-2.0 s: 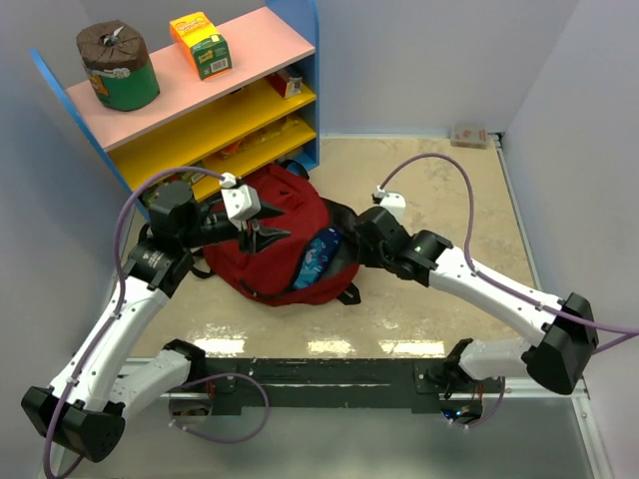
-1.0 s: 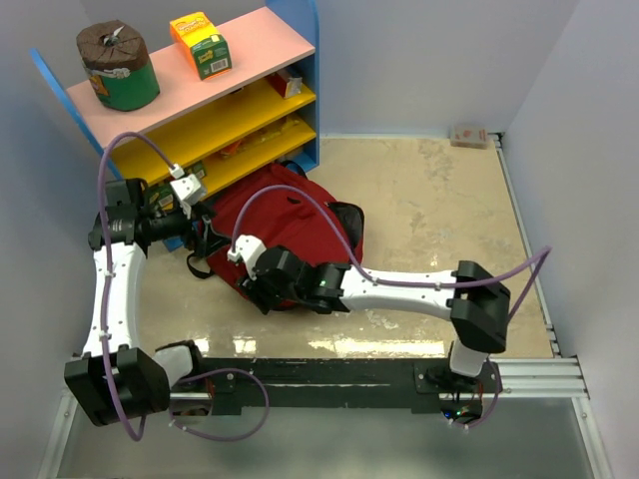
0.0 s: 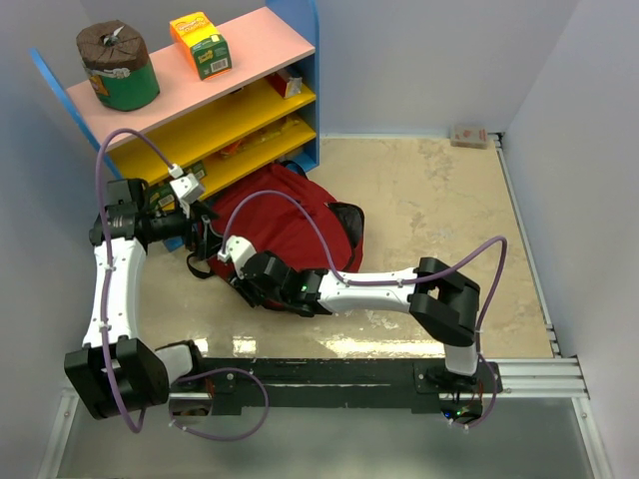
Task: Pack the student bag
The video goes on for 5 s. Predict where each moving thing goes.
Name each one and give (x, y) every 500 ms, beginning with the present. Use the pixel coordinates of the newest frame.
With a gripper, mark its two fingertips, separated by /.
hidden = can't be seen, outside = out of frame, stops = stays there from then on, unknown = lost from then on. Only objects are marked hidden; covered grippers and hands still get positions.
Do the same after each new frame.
red backpack: (284, 237) (284, 237) (285, 237) (288, 236) (294, 236) (296, 238) (296, 239) (294, 240) (293, 249) (291, 259) (292, 263)
robot's left gripper: (219, 216)/(235, 241) (211, 208)/(232, 228) (214, 225)/(229, 246) (257, 266)/(260, 300) (281, 279)/(280, 301) (292, 288)/(292, 288) (296, 287)/(296, 287) (296, 283)/(296, 283) (292, 292)/(292, 293) (278, 303)/(274, 320) (307, 293)/(297, 323)
robot's right gripper: (240, 288)/(248, 278) (245, 293)/(248, 289) (258, 284)/(258, 284) (274, 282)/(274, 282) (292, 282)/(292, 282) (306, 282)/(306, 282) (335, 261)/(335, 261) (336, 271)/(336, 271) (345, 267)/(346, 267) (361, 272)/(376, 270) (353, 266)/(356, 266)

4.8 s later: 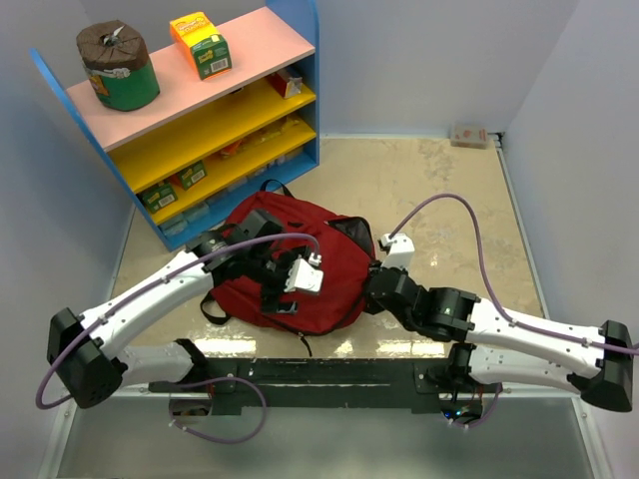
robot's left gripper: (304, 278)/(295, 313) (307, 292)/(301, 314) (305, 288)/(302, 303) (301, 286)/(299, 305) (286, 286)/(284, 309) (270, 285)/(268, 315) (257, 254)/(267, 285) (265, 254)/(274, 287) (262, 257)/(270, 296) (268, 269)/(270, 311) (285, 296)/(275, 335)
robot's right gripper: (363, 283)/(370, 282) (341, 248)/(341, 248) (323, 232)/(323, 232) (359, 239)/(372, 237) (307, 318)/(320, 300) (288, 336)/(299, 315) (300, 345)/(311, 321) (292, 344)/(301, 320) (285, 334)/(291, 317) (290, 320)/(290, 320) (300, 324)/(300, 324)

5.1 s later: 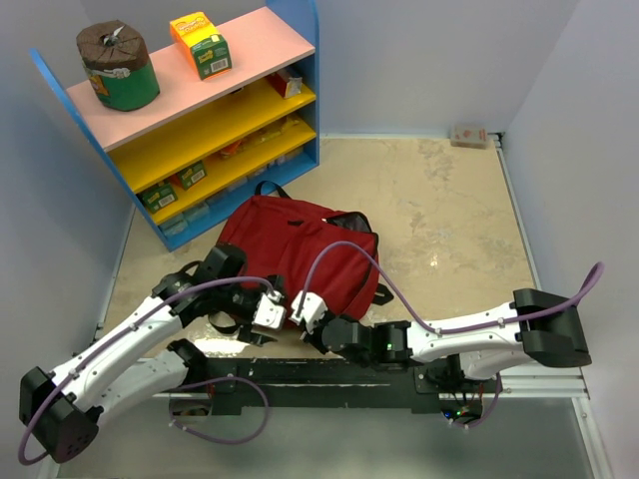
robot's left gripper: (289, 300)/(277, 339) (293, 305)/(288, 323) (291, 313)/(291, 313) (288, 316)/(288, 316) (287, 316)/(287, 316) (287, 315)/(287, 316) (286, 315)/(286, 316) (286, 315)/(286, 316) (286, 313)/(283, 318) (325, 274)/(324, 307) (339, 298)/(338, 328)
robot's right gripper: (300, 324)/(300, 324) (303, 325)/(303, 325) (306, 321)/(306, 321) (314, 309)/(316, 307) (309, 317)/(325, 306) (319, 333)/(333, 321) (326, 331)/(326, 331) (343, 313)/(343, 313) (362, 287)/(362, 287) (351, 292)/(351, 292) (349, 297)/(349, 297)

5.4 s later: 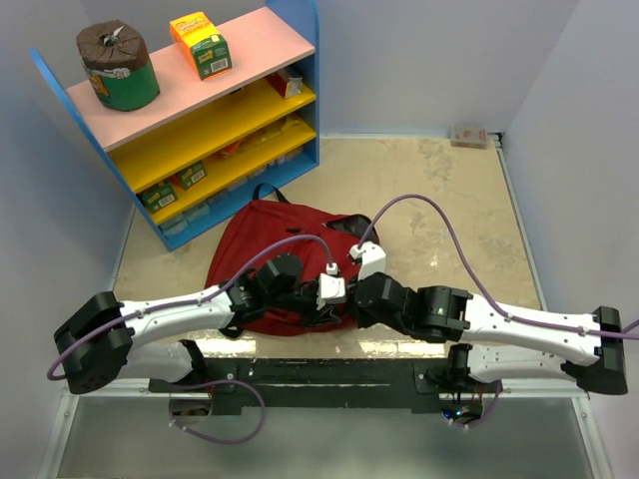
red backpack: (293, 268) (293, 268) (293, 268) (293, 268) (294, 268) (295, 268) (295, 268) (293, 269) (304, 272) (316, 265) (316, 265)
robot's left gripper: (341, 315)/(341, 319) (338, 322)/(338, 322) (327, 331)/(327, 331) (321, 338)/(316, 346) (348, 287)/(350, 316) (377, 263)/(396, 293) (350, 257)/(372, 283) (377, 288)/(377, 288) (385, 311)/(385, 311) (410, 210)/(419, 254) (319, 166)/(337, 199)
robot's right gripper: (347, 306)/(347, 306) (369, 279)/(369, 279) (378, 245)/(378, 245) (369, 226)/(369, 226) (375, 230)/(375, 230) (375, 227)/(375, 227) (373, 227)/(373, 227) (371, 226)/(371, 226) (362, 221)/(362, 221) (389, 193)/(396, 192) (378, 192)/(411, 194)

